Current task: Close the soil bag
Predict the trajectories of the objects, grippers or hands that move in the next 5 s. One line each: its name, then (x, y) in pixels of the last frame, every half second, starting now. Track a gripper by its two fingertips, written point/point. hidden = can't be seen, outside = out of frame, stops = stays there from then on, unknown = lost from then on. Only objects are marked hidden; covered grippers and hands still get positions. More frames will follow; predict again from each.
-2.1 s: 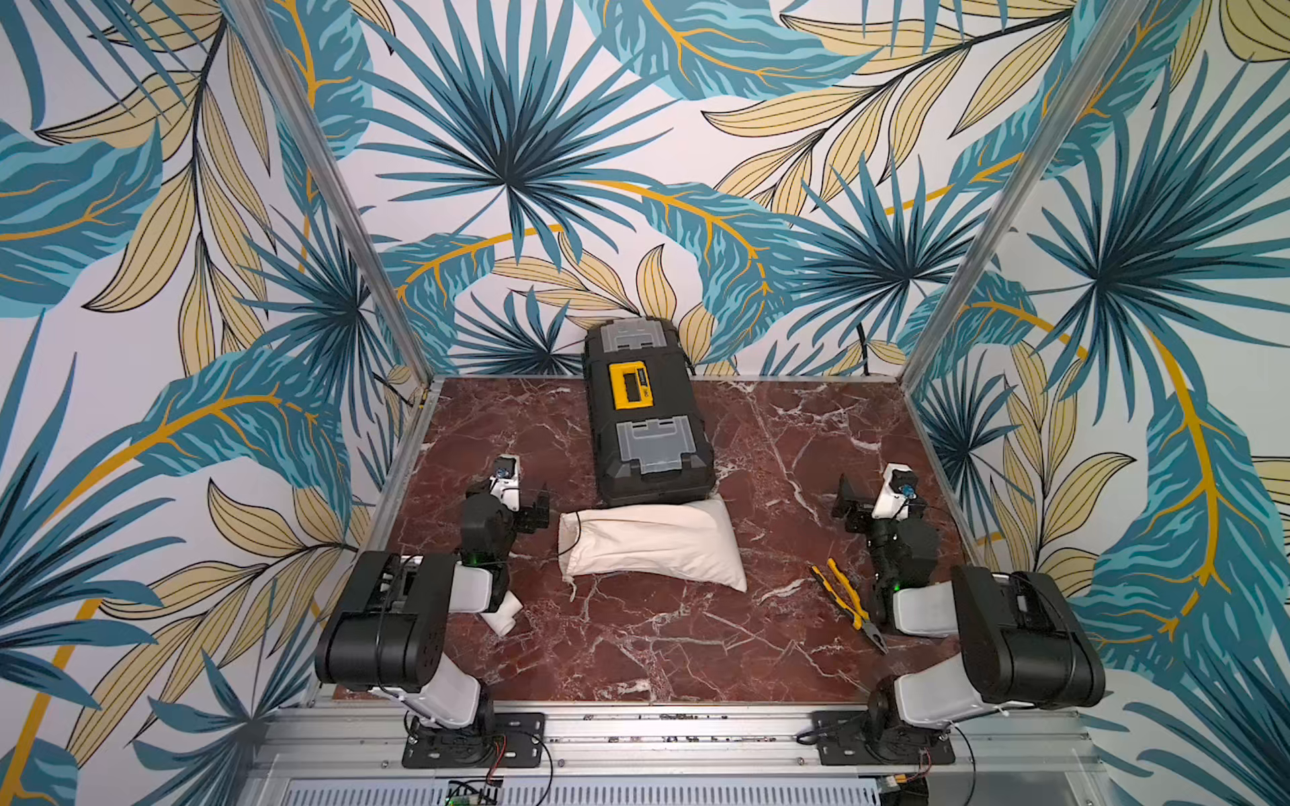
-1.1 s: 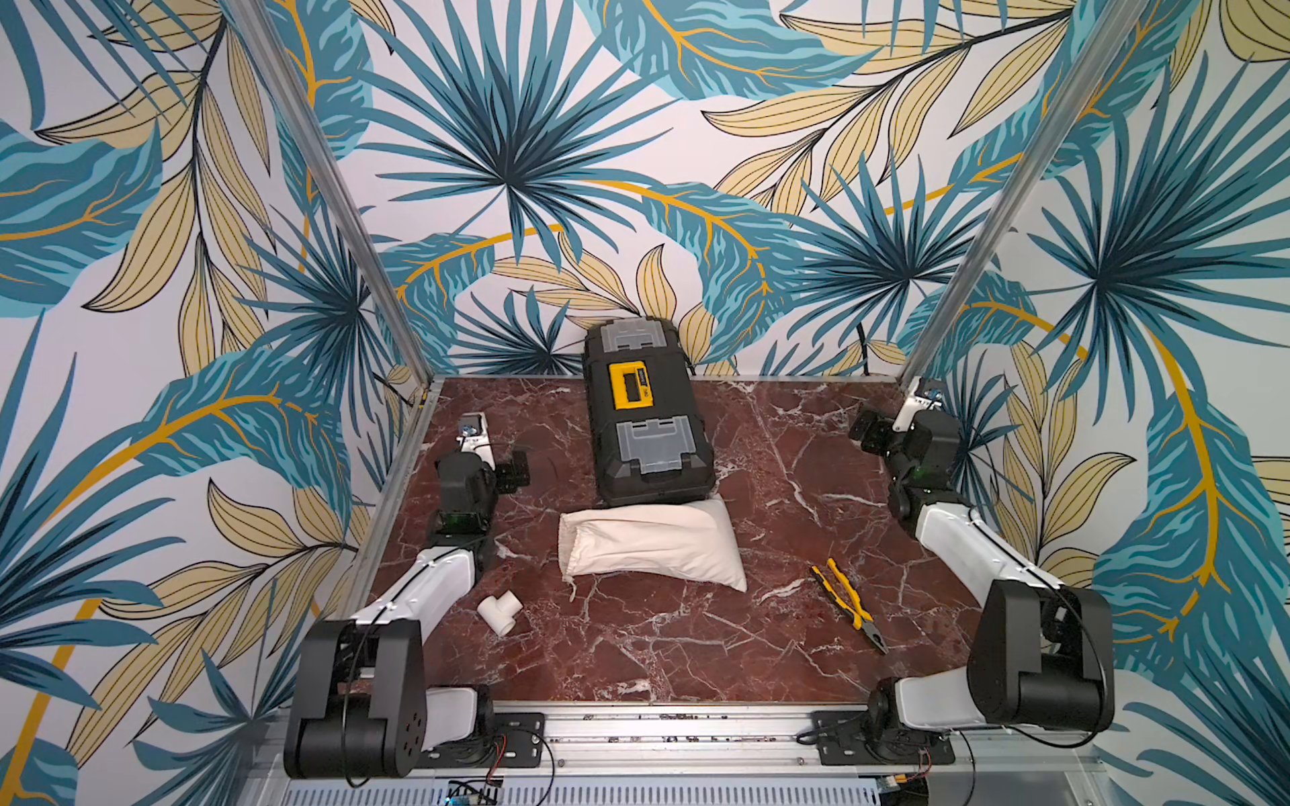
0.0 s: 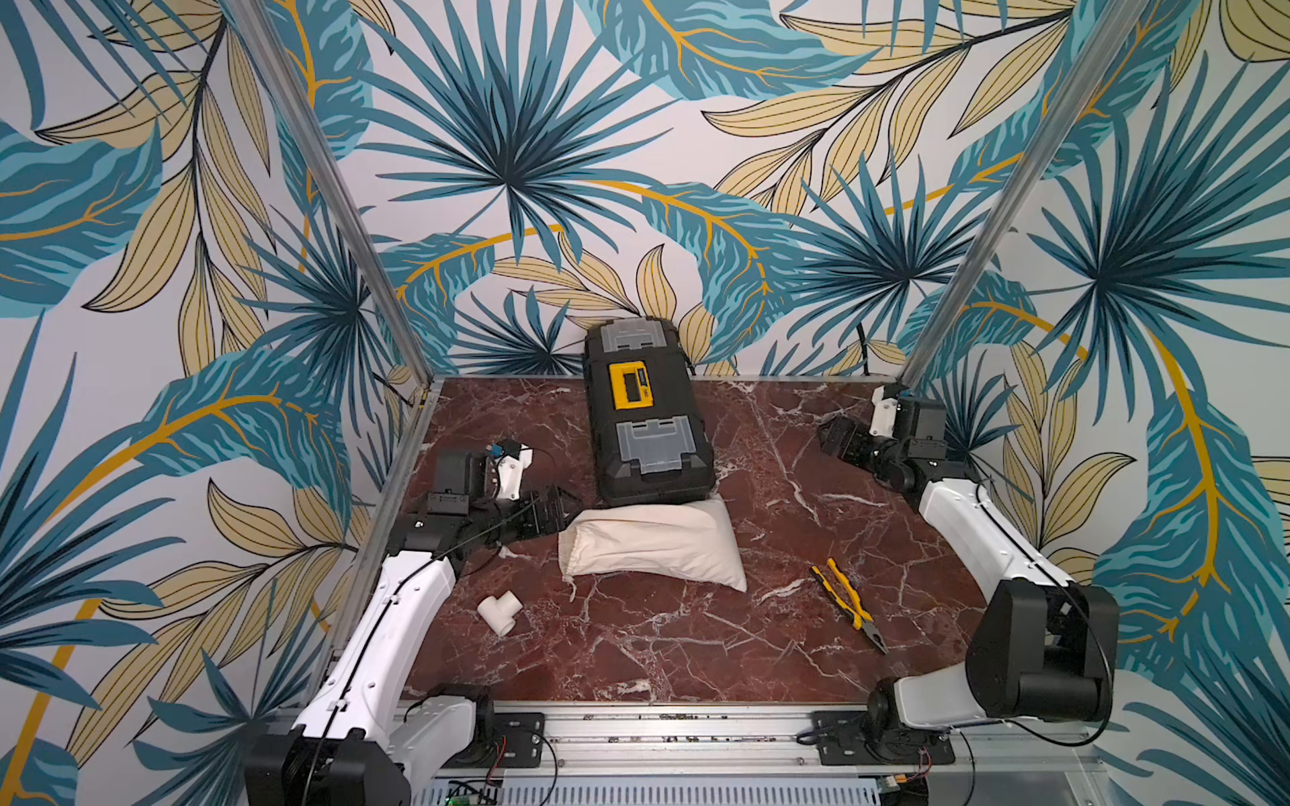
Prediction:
cream cloth drawstring bag: (657, 542) (657, 542) (658, 542) (660, 542) (666, 540) (674, 538) (691, 532) (708, 527) stops
robot's left gripper: (544, 517)/(583, 505) (561, 545)/(599, 539) (567, 557)/(604, 551) (588, 567)/(608, 567) (608, 554)/(609, 554) (619, 537)/(620, 537) (656, 512)/(657, 512) (723, 491)/(724, 491) (746, 479)/(747, 479) (747, 483)/(748, 483) (735, 480)/(737, 480)
robot's right gripper: (819, 429)/(859, 445) (817, 429)/(856, 446) (816, 430)/(855, 447) (814, 435)/(853, 452) (813, 440)/(851, 459) (806, 433)/(845, 451) (808, 413)/(849, 428) (808, 413)/(842, 424) (783, 473)/(804, 481) (740, 488)/(757, 494) (727, 484)/(740, 487)

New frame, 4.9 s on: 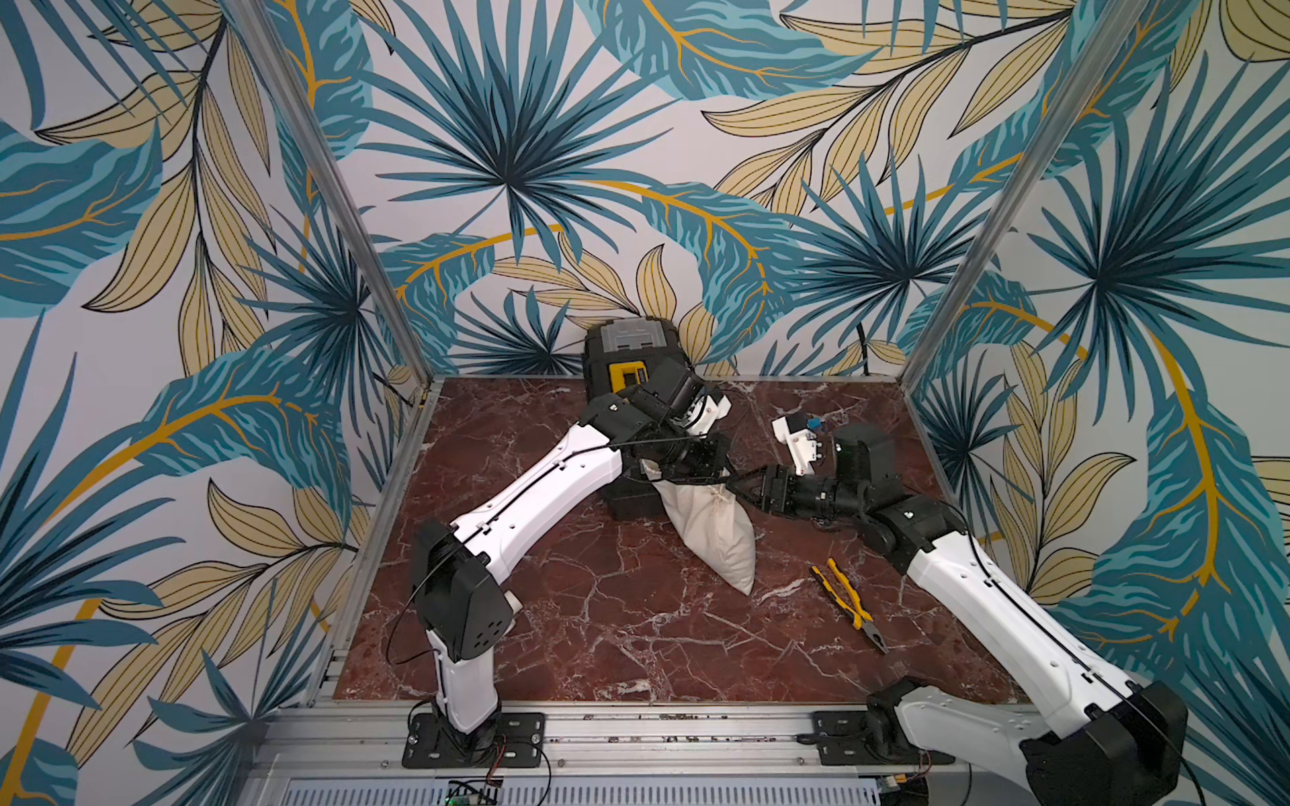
robot's left gripper: (736, 481)/(737, 481) (735, 480)/(736, 480) (744, 486)/(745, 486) (744, 485)/(745, 484) (737, 478)/(751, 477) (654, 446)/(689, 446) (633, 467)/(664, 473) (648, 453)/(677, 460) (648, 447)/(680, 452) (661, 448)/(680, 452) (663, 458)/(664, 458)
robot's right gripper: (728, 485)/(742, 489) (726, 484)/(740, 487) (728, 496)/(742, 499) (721, 496)/(734, 499) (733, 490)/(733, 490) (739, 487)/(740, 487) (739, 485)/(739, 485) (744, 489)/(745, 489) (746, 493)/(746, 493) (746, 494)/(747, 494) (756, 467)/(757, 467)

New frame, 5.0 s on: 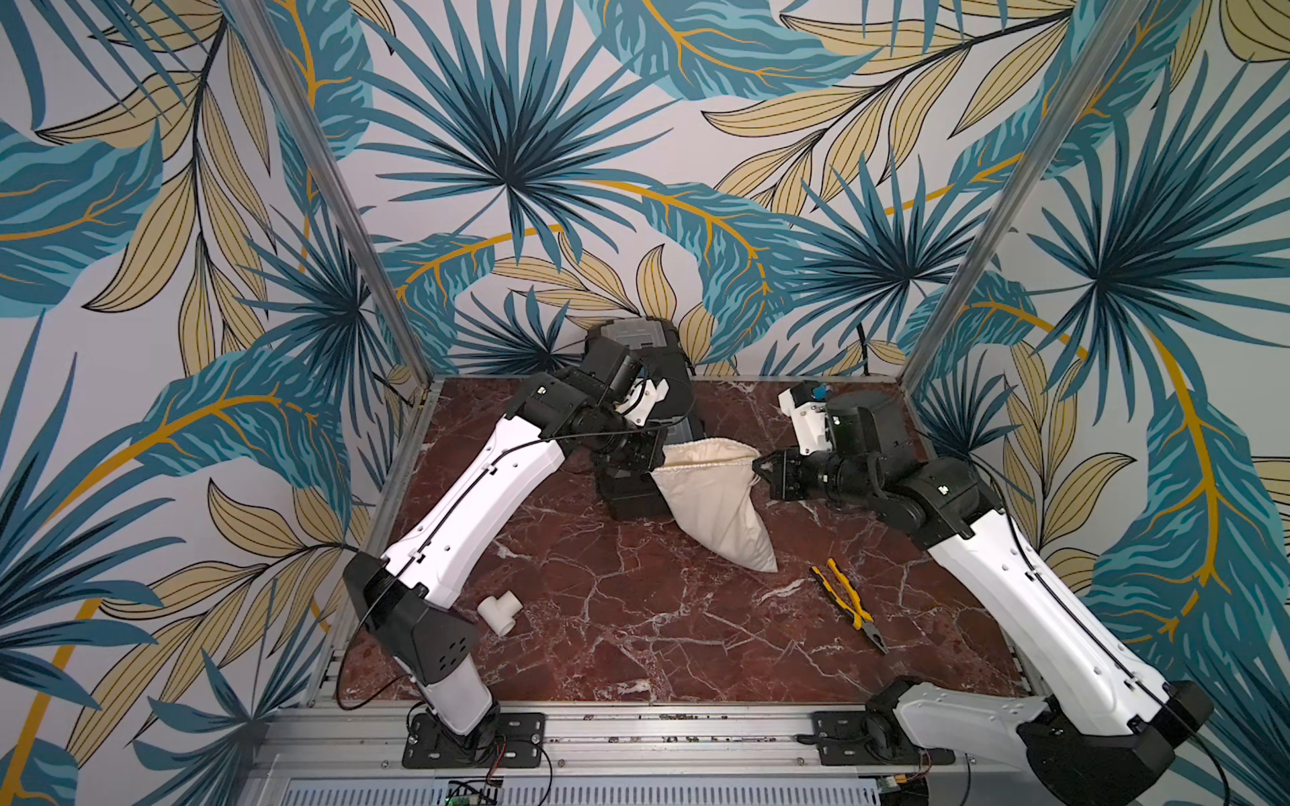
cream cloth drawstring bag: (713, 498) (665, 512) (671, 508) stops
robot's left gripper: (662, 461)/(662, 461) (641, 475)/(642, 475) (636, 487)/(637, 487) (637, 486)/(638, 486) (636, 481)/(638, 481) (625, 469)/(645, 468) (630, 463)/(632, 463) stops
robot's right gripper: (756, 465)/(757, 465) (738, 470)/(739, 469) (725, 464)/(735, 461) (715, 457)/(730, 456) (722, 464)/(723, 464) (726, 461)/(726, 461) (730, 461)/(731, 461) (717, 439)/(736, 434) (756, 449)/(783, 437) (735, 477)/(748, 462) (729, 476)/(738, 462)

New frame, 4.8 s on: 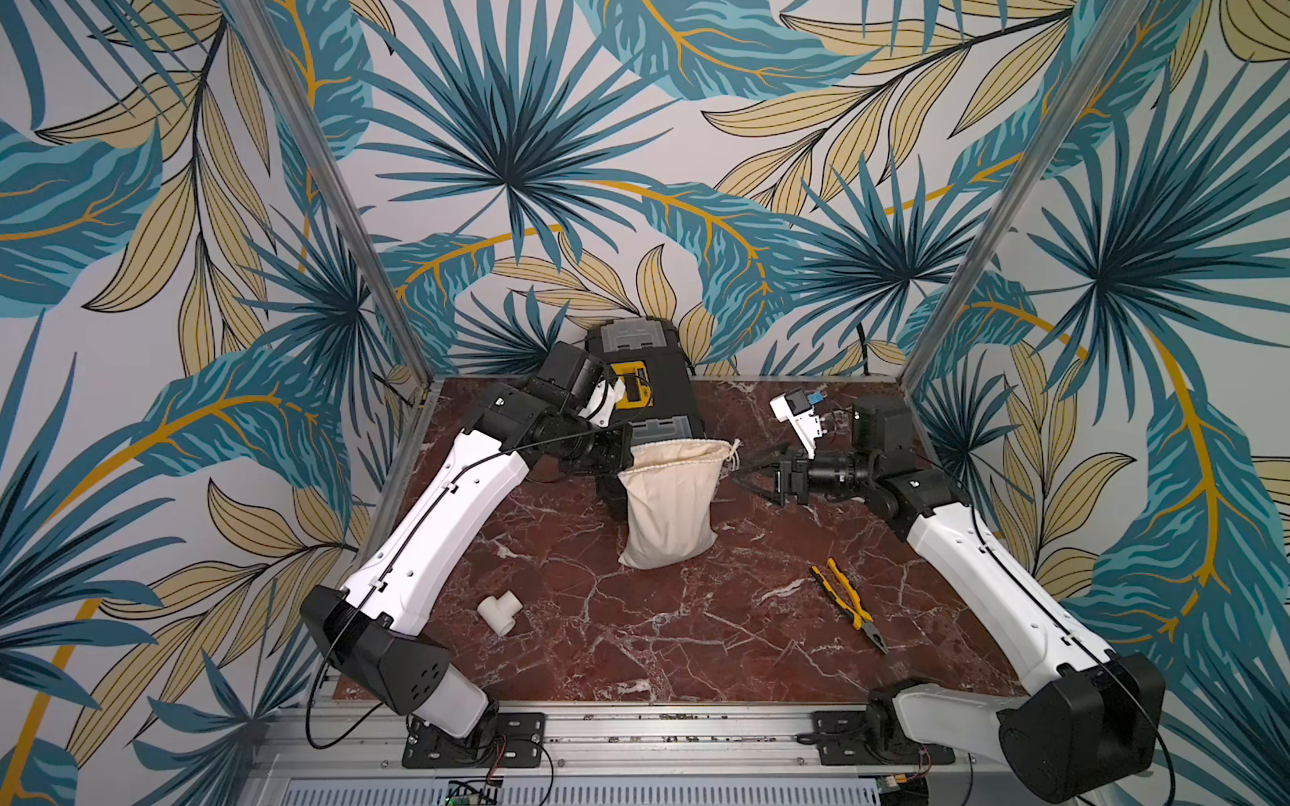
cream cloth drawstring bag: (671, 500) (671, 501) (671, 502) (671, 502) (671, 503) (671, 504) (671, 505) (673, 504) (682, 497) (703, 489) (699, 495)
robot's right gripper: (732, 477)/(741, 462) (728, 473)/(735, 459) (729, 472)/(733, 462) (735, 471)/(738, 464) (738, 467)/(738, 466) (737, 469)/(739, 464) (733, 469)/(735, 464) (735, 473)/(735, 473) (767, 430)/(767, 430) stops

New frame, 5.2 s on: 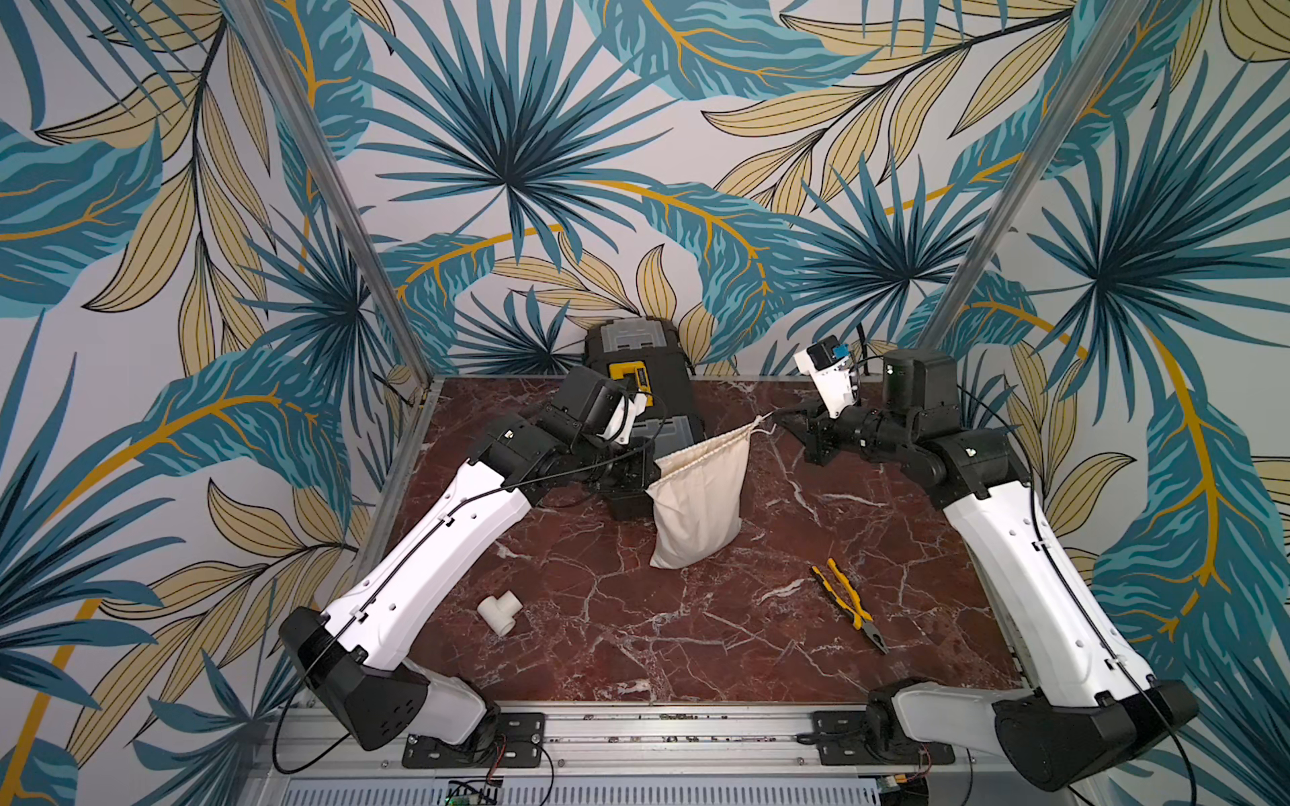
cream cloth drawstring bag: (697, 498) (680, 509) (683, 516) (683, 516) (677, 510) (683, 510) (667, 520) (665, 516) (661, 512) (695, 525) (710, 501)
robot's left gripper: (655, 475)/(656, 475) (644, 486)/(646, 486) (645, 501)/(668, 501) (659, 488)/(681, 495) (655, 481)/(656, 482) (651, 481)/(651, 481) (644, 488)/(645, 489) (640, 483)/(641, 483) (634, 482)/(635, 482) (625, 479)/(646, 481) (657, 443)/(679, 448)
robot's right gripper: (776, 416)/(776, 416) (761, 428)/(761, 428) (756, 432)/(756, 432) (752, 432)/(753, 432) (759, 436)/(759, 435) (762, 428)/(762, 428) (759, 445)/(759, 445) (775, 428)/(775, 428) (771, 422)/(771, 422) (783, 398)/(783, 398) (778, 374)/(778, 374)

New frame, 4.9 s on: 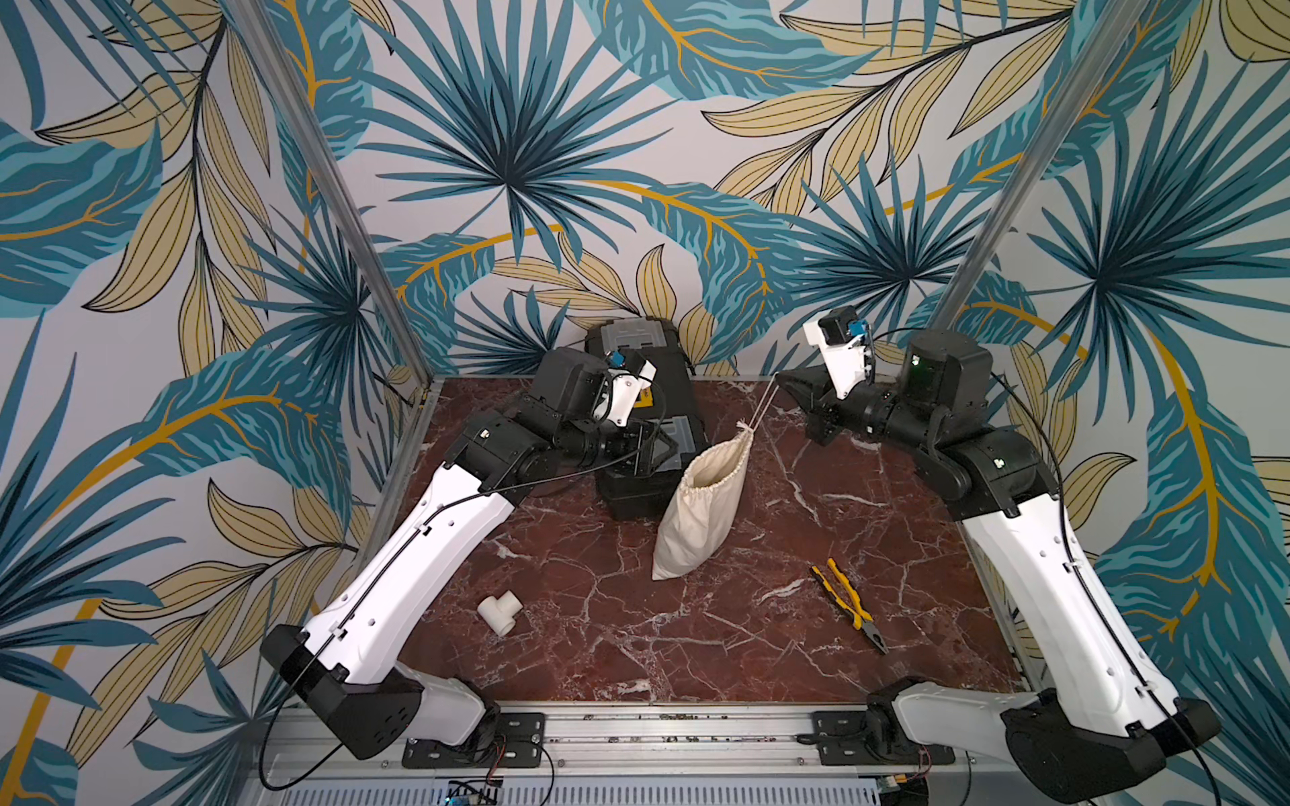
cream cloth drawstring bag: (703, 504) (754, 480) (722, 486) (716, 486) (717, 484) (716, 486) (716, 486) (716, 486) (716, 490) (713, 495) (709, 500)
robot's left gripper: (654, 445)/(676, 449) (667, 438)/(688, 447) (706, 422)/(723, 435) (726, 428)/(740, 444) (739, 425)/(752, 441) (746, 404)/(759, 422) (754, 416)/(762, 426) (747, 414)/(752, 419) (739, 421)/(744, 427) (730, 428)/(736, 435) (724, 432)/(729, 439)
robot's right gripper: (778, 378)/(778, 377) (783, 355)/(783, 355) (770, 363)/(770, 363) (759, 363)/(759, 363) (759, 364)/(759, 364) (758, 367)/(758, 367) (758, 367)/(758, 367) (758, 365)/(758, 365) (760, 359)/(760, 359) (766, 348)/(767, 348) (769, 341)/(769, 341)

